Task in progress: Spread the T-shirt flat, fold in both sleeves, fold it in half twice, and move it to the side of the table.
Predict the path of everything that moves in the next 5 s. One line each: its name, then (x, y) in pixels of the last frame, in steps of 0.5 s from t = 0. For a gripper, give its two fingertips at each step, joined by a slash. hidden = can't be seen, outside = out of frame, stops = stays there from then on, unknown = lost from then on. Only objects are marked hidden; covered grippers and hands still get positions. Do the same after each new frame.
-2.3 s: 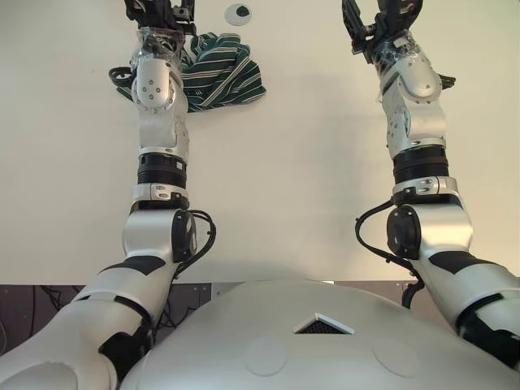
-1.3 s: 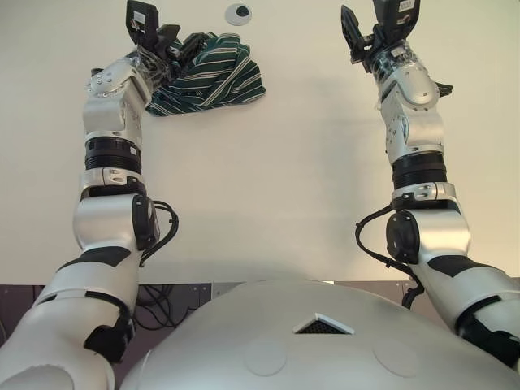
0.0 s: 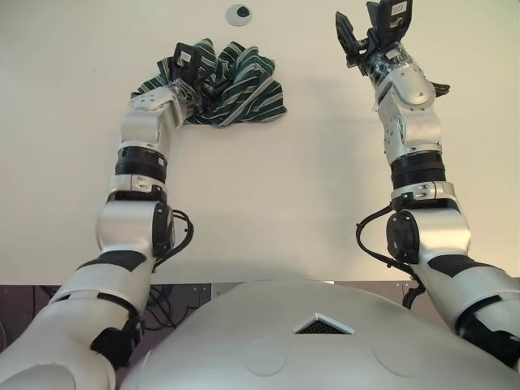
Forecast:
green striped T-shirt: (218, 88) (235, 115) (252, 143) (256, 149) (256, 149) (256, 149) (256, 149) (254, 151) (253, 152) (251, 160) (249, 172)
left gripper: (229, 81)/(214, 75) (245, 106)/(231, 99) (260, 130)/(247, 124) (251, 117)/(238, 109) (241, 103)/(229, 92) (246, 117)/(237, 101) (244, 115)/(237, 101) (251, 132)/(248, 122) (241, 149)/(240, 142) (220, 151)/(219, 141) (227, 147)/(226, 132)
right gripper: (336, 11)/(367, 2) (324, 47)/(347, 32) (311, 82)/(327, 63) (303, 115)/(315, 92) (297, 141)/(305, 117) (295, 140)/(301, 128) (299, 136)/(301, 130) (302, 164)/(304, 158) (307, 177)/(308, 171) (311, 165)/(313, 159) (312, 156)/(314, 152)

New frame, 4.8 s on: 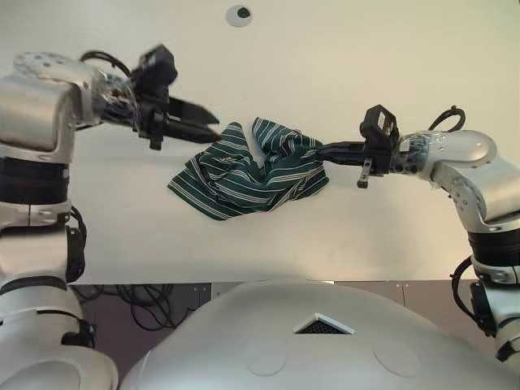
green striped T-shirt: (249, 172) (249, 172) (249, 172) (249, 172) (249, 172) (260, 117) (272, 49) (284, 28) (294, 22) (292, 70) (288, 203)
left gripper: (222, 139)/(219, 123) (236, 159)/(236, 146) (246, 170)/(248, 159) (251, 168)/(251, 157) (250, 159)/(249, 153) outside outside outside outside (253, 88)/(252, 80) (223, 276)/(222, 270)
right gripper: (314, 154)/(315, 149) (310, 159)/(311, 155) (307, 163)/(308, 158) (306, 164)/(308, 159) (307, 162)/(309, 157) outside outside outside outside (359, 106)/(362, 99) (315, 264)/(317, 258)

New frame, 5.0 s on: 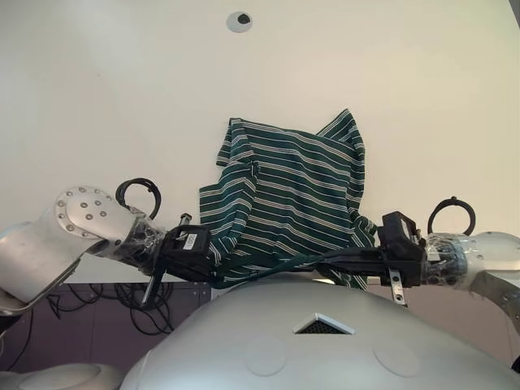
green striped T-shirt: (288, 203) (294, 163) (292, 73) (287, 20) (283, 8) (287, 23) (289, 48) (284, 149) (278, 185) (272, 200) (270, 202)
left gripper: (223, 276)/(222, 270) (247, 136)/(245, 130) outside outside outside outside (239, 21)/(237, 12) (231, 194)/(230, 188) (219, 254)/(219, 243) (211, 202)/(206, 183) (218, 111)/(208, 93)
right gripper: (315, 264)/(317, 258) (342, 101)/(345, 93) outside outside outside outside (363, 15)/(366, 7) (346, 188)/(347, 182) (353, 242)/(355, 232) (360, 190)/(369, 177) (345, 82)/(360, 73)

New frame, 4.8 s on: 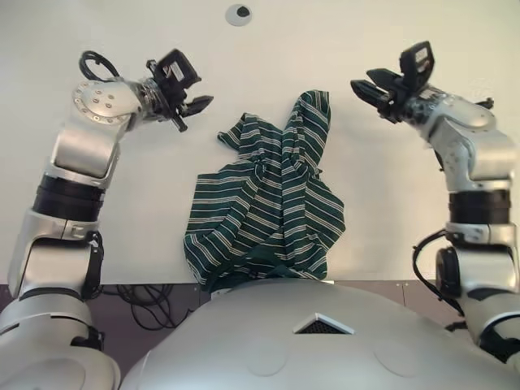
green striped T-shirt: (270, 202) (270, 202) (270, 202) (270, 202) (249, 171) (252, 165) (255, 160) (262, 154) (279, 150) (283, 149) (286, 148)
left gripper: (214, 97)/(201, 79) (225, 132)/(219, 115) (227, 144)/(225, 134) (232, 131)/(232, 128) (201, 64)/(200, 61) (210, 53)/(209, 49) (219, 41)/(217, 38) (218, 33)/(217, 29) (202, 53)/(198, 47) (202, 71)/(192, 54) (242, 135)/(238, 119)
right gripper: (350, 81)/(366, 72) (336, 83)/(351, 74) (333, 86)/(348, 76) (325, 95)/(338, 85) (318, 97)/(332, 89) (310, 93)/(320, 85) (302, 88)/(309, 81) (310, 91)/(314, 85) (355, 104)/(361, 100) (367, 74)/(381, 66) (336, 69)/(350, 58)

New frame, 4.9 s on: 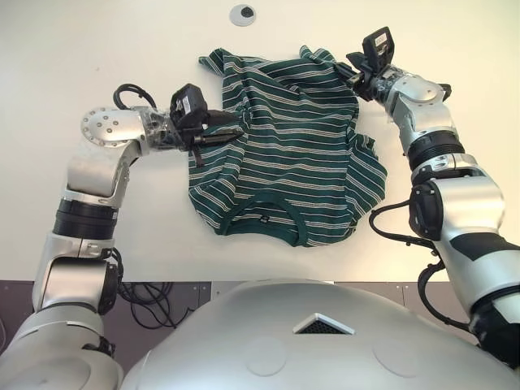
left gripper: (245, 134)/(240, 117) (232, 141)/(226, 127) (220, 148)/(212, 136) (207, 157)/(198, 147) (198, 173)/(189, 164) (204, 174)/(193, 165) (197, 123)/(180, 110) (213, 116)/(197, 104) (229, 109)/(214, 99) (242, 104)/(228, 94) (244, 86)/(227, 77)
right gripper: (333, 65)/(346, 54) (349, 83)/(363, 74) (366, 100)/(380, 93) (374, 131)/(389, 123) (361, 196)/(373, 184) (390, 187)/(405, 175) (403, 154)/(428, 138) (392, 148)/(416, 134) (382, 143)/(404, 129) (377, 137)/(399, 126) (347, 80)/(371, 69)

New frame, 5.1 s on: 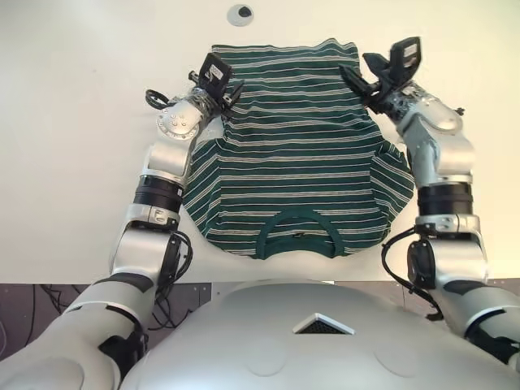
green striped T-shirt: (294, 154) (293, 149) (292, 149) (291, 149) (291, 149) (291, 149) (291, 149) (287, 149) stops
left gripper: (245, 81)/(227, 73) (234, 71)/(223, 65) (187, 110)/(171, 109) (140, 149)/(119, 152) (138, 154)/(117, 158) (147, 151)/(127, 155) (156, 148)/(136, 151) (162, 154)/(143, 157) (168, 157)/(149, 158) (183, 168)/(167, 171) (187, 175)/(178, 176)
right gripper: (339, 66)/(362, 54) (318, 78)/(338, 67) (369, 123)/(390, 119) (420, 167)/(443, 171) (420, 178)/(440, 180) (408, 181)/(423, 179) (396, 183)/(405, 178) (377, 163)/(382, 160) (347, 180)/(354, 176) (365, 155)/(381, 151) (369, 149)/(388, 145)

